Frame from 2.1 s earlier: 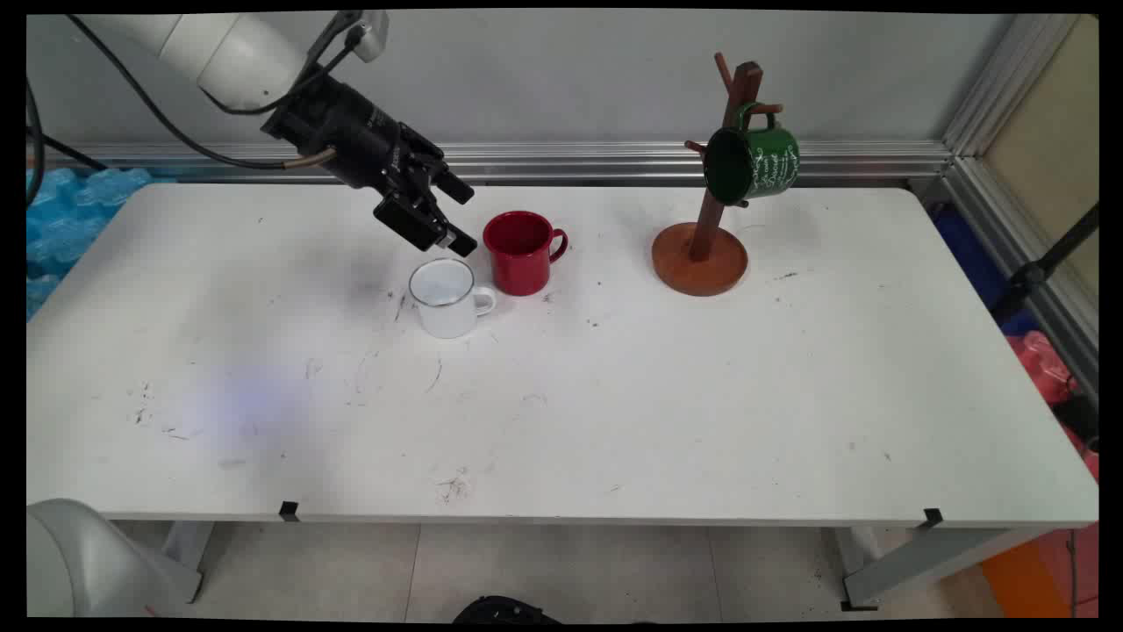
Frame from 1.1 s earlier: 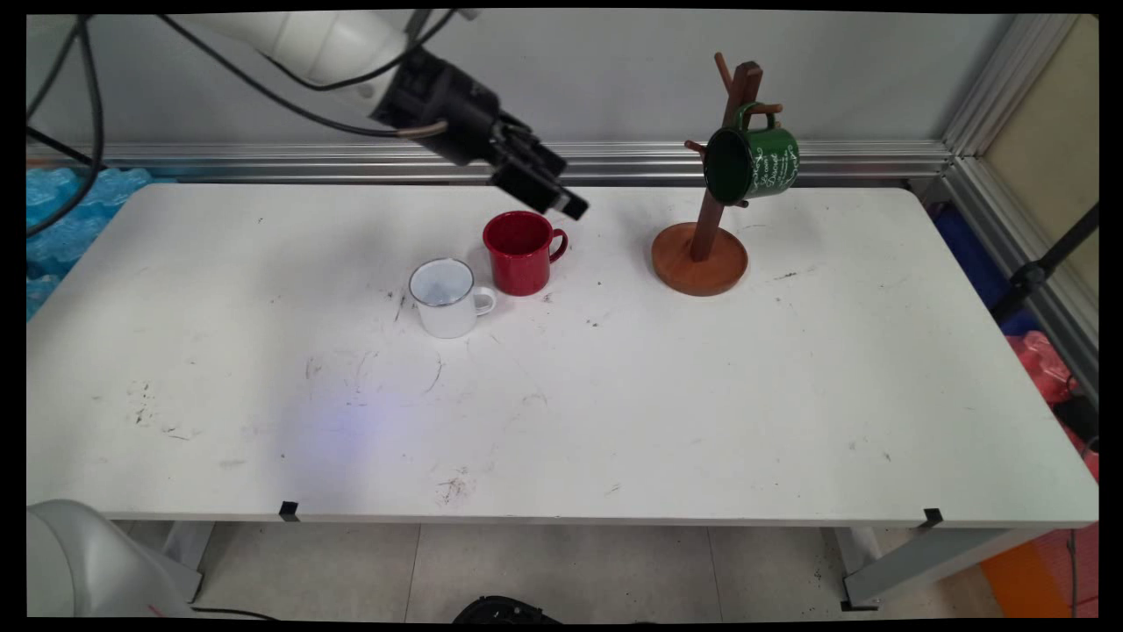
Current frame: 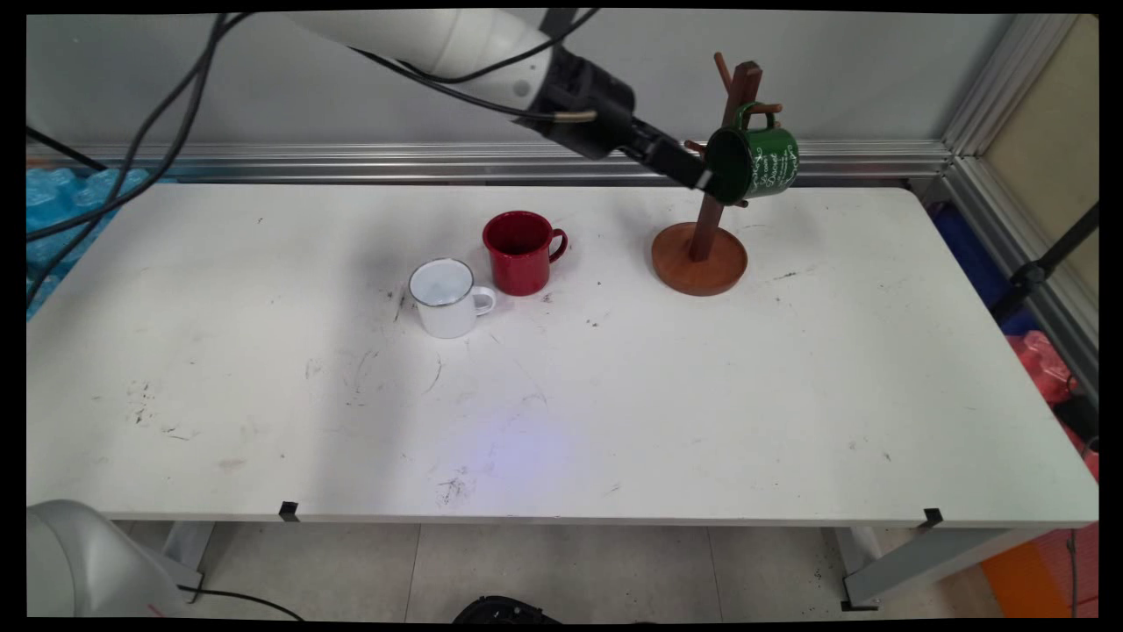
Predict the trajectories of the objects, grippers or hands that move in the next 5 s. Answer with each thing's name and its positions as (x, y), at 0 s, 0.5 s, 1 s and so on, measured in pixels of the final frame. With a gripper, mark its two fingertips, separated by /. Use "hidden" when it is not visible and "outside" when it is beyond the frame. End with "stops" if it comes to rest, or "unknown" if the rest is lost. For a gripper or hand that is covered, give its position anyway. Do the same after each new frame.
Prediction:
green mug: (753, 160) (753, 160) (753, 160) (753, 160) (758, 161) (763, 164) (759, 162) (760, 156) (766, 155) (762, 163) (725, 174)
black robot gripper: (726, 190)/(704, 165) (757, 186)/(731, 163) (788, 182)/(758, 161) (805, 180)/(772, 160) (795, 179)/(772, 164) (777, 179)/(767, 169) (773, 176)/(764, 167) (777, 169)/(767, 160) (783, 171)/(772, 162) (775, 182)/(766, 172) (735, 196)/(729, 185)

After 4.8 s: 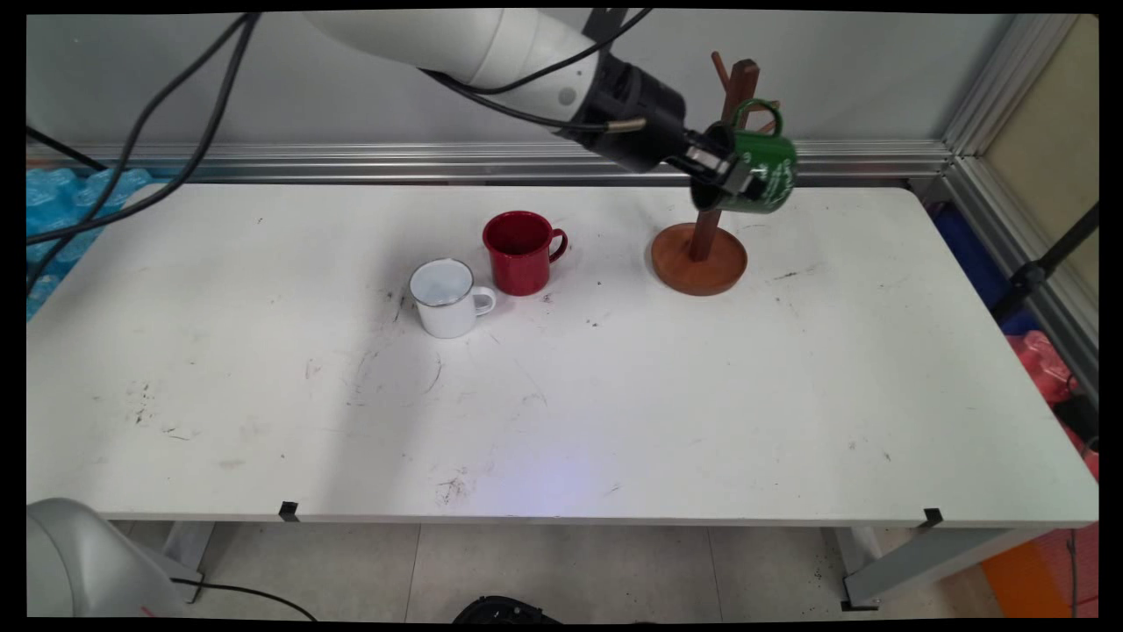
green mug: (746, 169) (695, 182) (642, 199) (590, 218) (559, 245) (533, 274) (525, 308) (517, 331) (509, 345) (503, 355) (503, 359)
black robot gripper: (756, 188)/(749, 177) (702, 208)/(698, 195) (645, 229)/(644, 216) (587, 250)/(588, 236) (557, 278)/(559, 263) (533, 307)/(535, 291) (529, 345)/(530, 328) (525, 370)/(525, 353) (519, 383)/(519, 366) (514, 394)/(514, 376) (515, 399)/(515, 381)

